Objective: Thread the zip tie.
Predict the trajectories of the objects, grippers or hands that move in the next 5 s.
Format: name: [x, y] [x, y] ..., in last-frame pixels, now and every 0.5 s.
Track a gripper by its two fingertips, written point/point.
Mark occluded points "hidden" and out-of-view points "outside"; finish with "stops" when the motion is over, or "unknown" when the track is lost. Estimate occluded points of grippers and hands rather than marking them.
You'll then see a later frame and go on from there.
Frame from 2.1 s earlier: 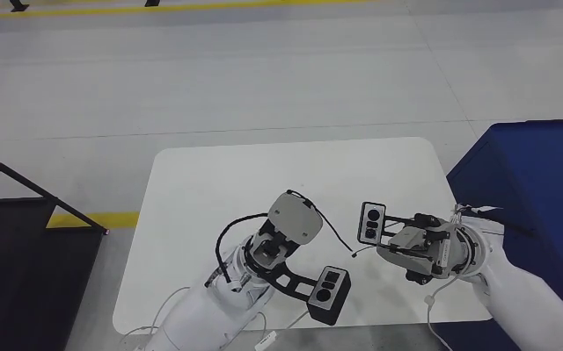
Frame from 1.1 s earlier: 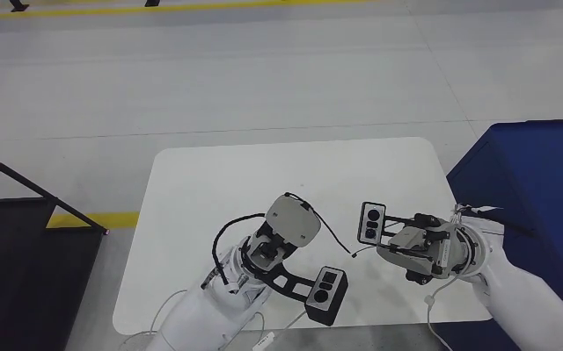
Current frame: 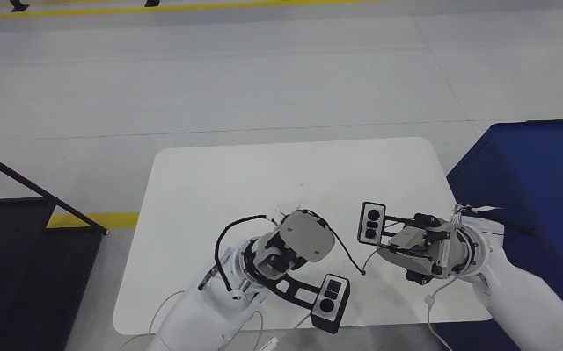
black zip tie: [338, 237] [334, 239] [335, 237] [340, 237] [321, 220] [340, 252] [352, 269] [340, 230] [327, 191] [327, 172] [347, 178]
black zip tie: [389, 248] [385, 240] [385, 235] [382, 240] [382, 236] [379, 225] [378, 214] [378, 208] [379, 201] [391, 196] [393, 203]
robot's left gripper: [325, 222]/[326, 221] [323, 228]/[323, 226] [324, 228]/[324, 227] [327, 224]/[327, 223] [306, 210]/[306, 209] [309, 221]/[309, 220] [347, 273]/[348, 272] [306, 200]/[306, 199] [300, 178]/[300, 177] [333, 169]/[332, 168] [359, 192]/[359, 191]
robot's right gripper: [392, 247]/[392, 248] [390, 238]/[390, 239] [390, 234]/[390, 235] [384, 237]/[384, 238] [385, 236]/[384, 237] [391, 228]/[391, 229] [382, 214]/[381, 215] [390, 201]/[389, 202] [380, 206]/[379, 206] [390, 202]/[390, 202] [379, 225]/[378, 224]

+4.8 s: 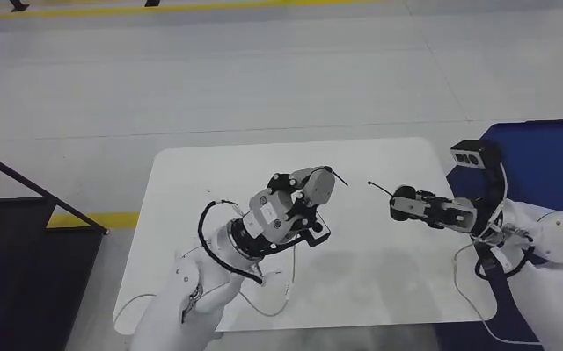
black zip tie: [333, 171] [368, 189] [366, 187] [364, 186] [360, 182] [356, 177] stops
black zip tie: [392, 197] [393, 211] [392, 211] [391, 211] stops
robot's left gripper: [333, 169]/[332, 168] [373, 189]/[372, 188] [370, 182]/[370, 181] [368, 185]/[368, 184] [368, 188]/[367, 187] [362, 178]/[361, 177] [352, 163]/[351, 163] stops
robot's right gripper: [389, 203]/[389, 203] [390, 217]/[389, 216] [388, 217]/[387, 217] [388, 217]/[387, 217] [388, 217]/[387, 217] [388, 217]/[387, 217] [383, 217]/[382, 217] stops

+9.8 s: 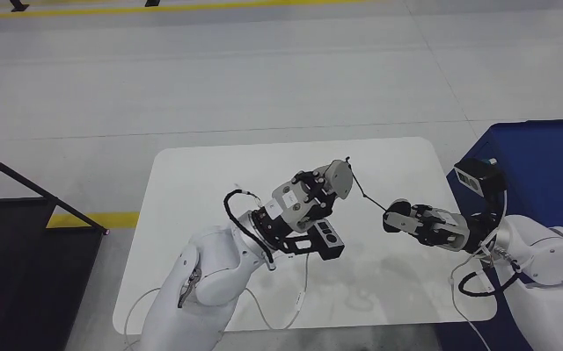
black zip tie: [355, 177] [355, 177] [356, 177] [355, 177] [353, 179] [355, 182] [357, 182] [351, 181] [349, 182] [347, 180] [343, 181]
robot's left gripper: [352, 165]/[352, 165] [352, 166]/[352, 166] [354, 165]/[354, 165] [353, 165]/[352, 164] [350, 169]/[350, 168] [356, 173]/[355, 172] [357, 175]/[356, 174] [349, 169]/[348, 169] [347, 172]/[347, 172] [345, 170]/[345, 170] [342, 171]/[342, 171]
robot's right gripper: [383, 217]/[382, 217] [383, 217]/[382, 217] [383, 217]/[382, 217] [383, 217]/[382, 217] [383, 217]/[382, 217] [383, 217]/[382, 217] [383, 217]/[382, 217] [379, 212]/[379, 212] [376, 212]/[376, 212] [374, 214]/[374, 214] [371, 215]/[371, 214]

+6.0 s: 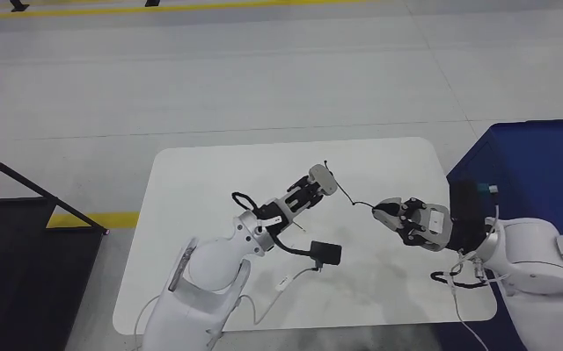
black zip tie: [337, 183] [337, 185] [338, 187] [338, 187] [338, 187] [337, 188] [329, 190] [335, 191] [332, 181] [320, 167] [325, 175]
black zip tie: [374, 207] [371, 208] [369, 210] [370, 209] [370, 204] [366, 202] [359, 204] [358, 204] [359, 206] [357, 213] [352, 221]
robot's left gripper: [333, 172]/[333, 173] [335, 177]/[335, 178] [335, 177]/[335, 178] [335, 177]/[335, 178] [335, 177]/[335, 178] [333, 178]/[332, 178] [326, 182]/[326, 182] [337, 191]/[337, 191] [308, 153]/[308, 153] [318, 160]/[317, 160] [318, 165]/[318, 165]
robot's right gripper: [370, 212]/[370, 212] [365, 214]/[366, 213] [366, 214]/[366, 213] [366, 214]/[366, 213] [367, 206]/[368, 205] [361, 205]/[361, 205] [352, 205]/[353, 205] [350, 205]/[350, 205] [355, 204]/[355, 204] [358, 213]/[358, 213] [348, 227]/[348, 227]

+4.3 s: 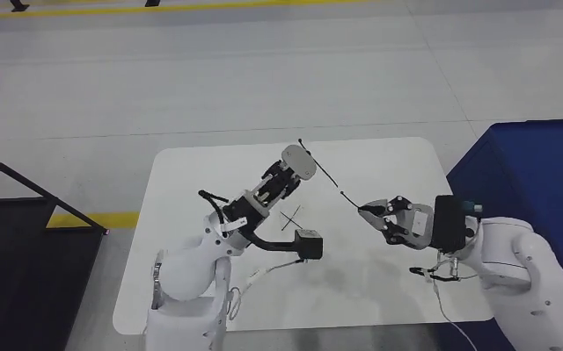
black zip tie: [318, 163] [323, 172] [328, 179] [331, 184] [326, 181] [319, 179] [289, 156] [281, 150] [289, 154] [308, 178] [331, 207]
black zip tie: [360, 209] [352, 220] [356, 220] [361, 217] [361, 217] [365, 210] [387, 177] [386, 173] [371, 189] [368, 206] [368, 222]
robot's left gripper: [311, 152]/[311, 152] [319, 162]/[318, 161] [325, 179]/[324, 178] [325, 173]/[324, 173] [319, 171]/[318, 171] [317, 173]/[317, 173] [284, 149]/[284, 149] [279, 145]/[279, 144] [280, 145]/[279, 145] [294, 170]/[293, 169] [331, 206]/[330, 205]
robot's right gripper: [356, 212]/[356, 211] [352, 222]/[352, 221] [356, 222]/[356, 221] [358, 222]/[358, 222] [358, 222]/[358, 222] [358, 222]/[358, 222] [389, 155]/[389, 154] [379, 174]/[379, 174] [376, 177]/[377, 176] [359, 238]/[359, 237] [364, 234]/[364, 233]

